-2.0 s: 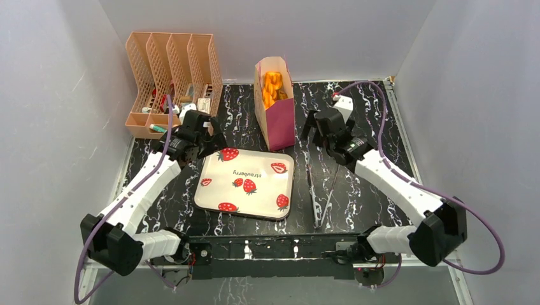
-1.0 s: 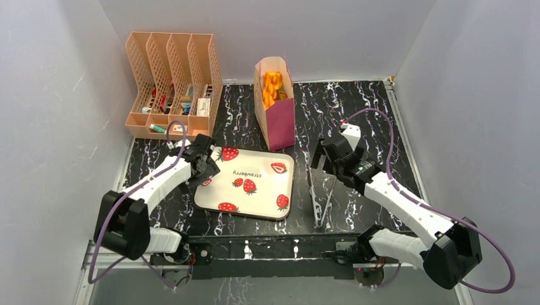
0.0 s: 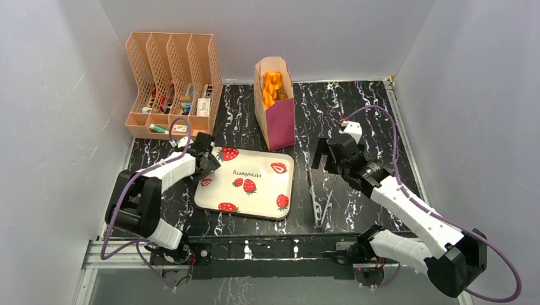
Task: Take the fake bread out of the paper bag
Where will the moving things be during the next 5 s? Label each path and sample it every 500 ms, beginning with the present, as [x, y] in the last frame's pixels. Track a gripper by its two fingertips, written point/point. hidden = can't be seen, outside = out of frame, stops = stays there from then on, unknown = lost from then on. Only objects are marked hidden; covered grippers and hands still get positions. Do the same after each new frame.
strawberry print tray: [245, 183] [253, 171] [262, 164] [278, 160] [299, 159] [313, 159] stops
magenta and tan paper bag: [274, 104] [276, 92] [275, 87] stops
braided orange fake bread: [271, 90] [275, 78] [277, 73] stops
metal tongs: [321, 191] [321, 191] [324, 192] [334, 195] [347, 201] [355, 206] [355, 206] [355, 207] [355, 208] [353, 212] [348, 197]
golden fake bread rolls: [282, 95] [284, 85] [285, 80] stops
robot's left gripper: [196, 184]/[212, 172] [205, 177]/[208, 174] [212, 173]/[216, 171] [233, 166]/[235, 165] [260, 164]/[262, 164] [267, 163]/[269, 162] [265, 164]/[272, 162] [250, 170]/[259, 168] [241, 169]/[252, 166] [235, 129]/[255, 123] [229, 85]/[251, 74]
robot's right gripper: [314, 159]/[339, 163] [292, 125]/[317, 127] [286, 104]/[312, 105] [300, 114]/[326, 116] [318, 134]/[342, 142] [325, 154]/[346, 169] [329, 180]/[348, 198] [331, 191]/[348, 208] [333, 198]/[342, 207] [338, 203]/[338, 203] [337, 188]/[337, 188]

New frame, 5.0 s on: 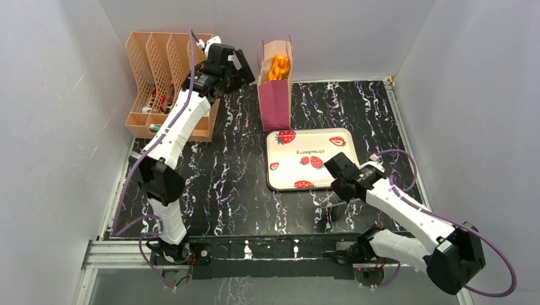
magenta and tan paper bag: [275, 85] [275, 85] [276, 85] [274, 85] [272, 87] [265, 90] [254, 101] [241, 118] [219, 129] [210, 143] [203, 151]
braided orange fake bread: [278, 71] [278, 71] [279, 71] [275, 69] [272, 70] [268, 74] [260, 85] [247, 102] [224, 116] [216, 128] [209, 136]
metal tongs: [348, 197] [345, 185] [343, 180] [343, 178] [343, 178] [343, 178] [342, 175] [338, 169] [322, 158] [294, 152] [282, 145]
golden fake bread rolls: [284, 78] [284, 78] [284, 78] hidden hidden hidden hidden [252, 114] [230, 128] [222, 142] [215, 149]
robot's left gripper: [227, 89]/[250, 78] [239, 84]/[261, 75] [250, 76]/[270, 72] [259, 71]/[260, 71] [258, 72]/[258, 72] [255, 74]/[255, 74] [240, 74]/[240, 74] [223, 90]/[223, 90] [195, 105]/[195, 105] [186, 117]/[186, 117] [179, 126]/[179, 126]
robot's right gripper: [337, 191]/[337, 191] [336, 179]/[336, 179] [334, 175]/[334, 175] [334, 171]/[334, 171] [335, 171]/[335, 171] [335, 171]/[335, 171] [334, 171]/[334, 171] [330, 166]/[330, 166] [312, 165]/[312, 165] [292, 162]/[292, 162] [281, 150]/[282, 149]

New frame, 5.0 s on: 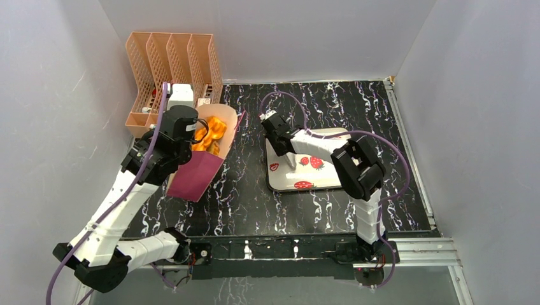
magenta and tan paper bag: [202, 152] [205, 151] [203, 158] [206, 154] [207, 154] [209, 154] [213, 153] [223, 153] [234, 154] [242, 160] [230, 166]
braided orange fake bread: [208, 136] [208, 135] [209, 142] [206, 139] [206, 139] [210, 139] [215, 138] [228, 139] [242, 142] [249, 154] [239, 160]
metal tongs: [281, 144] [283, 144] [285, 144] [285, 143] [285, 143] [286, 142] [287, 141] [296, 137] [308, 131] [318, 123] [318, 137]
robot's left gripper: [179, 126]/[179, 126] [178, 129]/[178, 129] [181, 132]/[181, 132] [187, 139]/[187, 139] [195, 143]/[195, 143] [205, 141]/[205, 141] [212, 142]/[212, 142] [229, 142]/[229, 142] [241, 147]/[241, 147] [255, 161]/[255, 161] [252, 165]/[252, 165]
robot's right gripper: [280, 150]/[282, 149] [275, 143]/[295, 133] [274, 130]/[297, 124] [281, 147]/[303, 141] [281, 153]/[302, 147] [284, 148]/[298, 144] [287, 147]/[292, 146] [292, 139]/[298, 138] [311, 138]/[316, 137] [317, 131]/[323, 131] [315, 145]/[322, 145]

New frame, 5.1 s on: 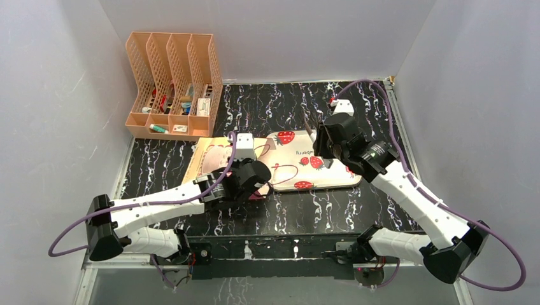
magenta and tan paper bag: [228, 167] [221, 169] [219, 170] [221, 172] [223, 175] [223, 177] [220, 181] [219, 183] [208, 183] [202, 184] [196, 186]
braided orange fake bread: [237, 161] [231, 163] [228, 164] [228, 165] [229, 166] [229, 166] [227, 166] [227, 166] [229, 163] [252, 154] [277, 145]
metal tongs: [318, 140] [304, 157] [286, 167] [274, 169] [270, 169] [270, 168] [263, 171] [262, 172] [270, 173] [288, 169] [308, 163]
robot's left gripper: [251, 164]/[251, 164] [246, 165]/[246, 165] [241, 165]/[241, 165] [241, 164]/[241, 164] [237, 167]/[237, 167] [235, 169]/[235, 169] [234, 171]/[234, 171] [232, 172]/[232, 172] [224, 172]/[224, 172] [216, 173]/[216, 173] [210, 175]/[210, 175]
robot's right gripper: [315, 146]/[322, 146] [305, 168]/[312, 167] [291, 179]/[296, 177] [276, 178]/[282, 176] [273, 177]/[279, 174] [273, 178]/[281, 173] [267, 180]/[275, 174] [270, 180]/[273, 178] [280, 182]/[283, 180] [294, 172]/[298, 170] [314, 164]/[318, 163]

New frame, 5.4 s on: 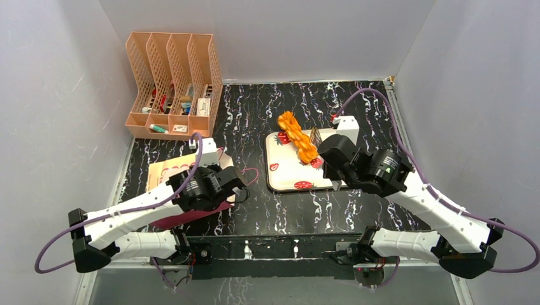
braided orange fake bread: [298, 137] [298, 139] [298, 139] [298, 139] [298, 141] [298, 142] [298, 141] [297, 140] [296, 140] [292, 150] [289, 160]
metal tongs: [324, 158] [322, 157] [315, 153] [318, 177] [320, 186] [320, 186] [321, 187] [321, 187] [319, 187] [309, 191] [298, 195]
robot's right gripper: [325, 167]/[329, 167] [314, 167]/[322, 166] [311, 149]/[320, 148] [306, 147]/[318, 145] [307, 165]/[326, 161] [308, 175]/[329, 171] [316, 177]/[321, 176] [316, 176]/[318, 176] [310, 182]/[312, 181] [302, 205]/[304, 205] [295, 202]/[304, 202]

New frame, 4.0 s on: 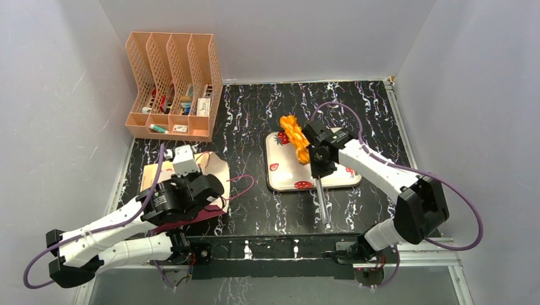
magenta and tan paper bag: [185, 192] [189, 189] [193, 187] [200, 181] [220, 171] [222, 163] [219, 155] [216, 151] [219, 144] [219, 147] [215, 147]
braided orange fake bread: [296, 139] [293, 149] [289, 159] [287, 166] [292, 168] [297, 170] stops
metal tongs: [320, 187] [310, 191] [299, 195] [290, 185] [300, 137] [317, 115] [317, 106] [320, 104] [319, 106] [321, 110] [304, 125]
golden fake bread rolls: hidden hidden hidden hidden [226, 169] [223, 164] [220, 156] [215, 152] [219, 147] stops
robot's left gripper: [201, 179]/[201, 179] [204, 177]/[204, 177] [205, 175]/[205, 175] [202, 171]/[202, 171] [202, 158]/[202, 158] [198, 148]/[198, 148] [191, 142]/[191, 142] [190, 135]/[190, 135] [193, 128]/[193, 128] [195, 130]/[195, 130] [197, 131]/[197, 131]
robot's right gripper: [314, 177]/[316, 177] [302, 204]/[305, 204] [295, 204]/[304, 204] [286, 180]/[294, 180] [284, 105]/[289, 106] [325, 107]/[328, 109] [322, 93]/[324, 95] [325, 91]/[327, 92] [325, 92]/[327, 94] [326, 95]/[328, 97] [305, 109]/[308, 110]

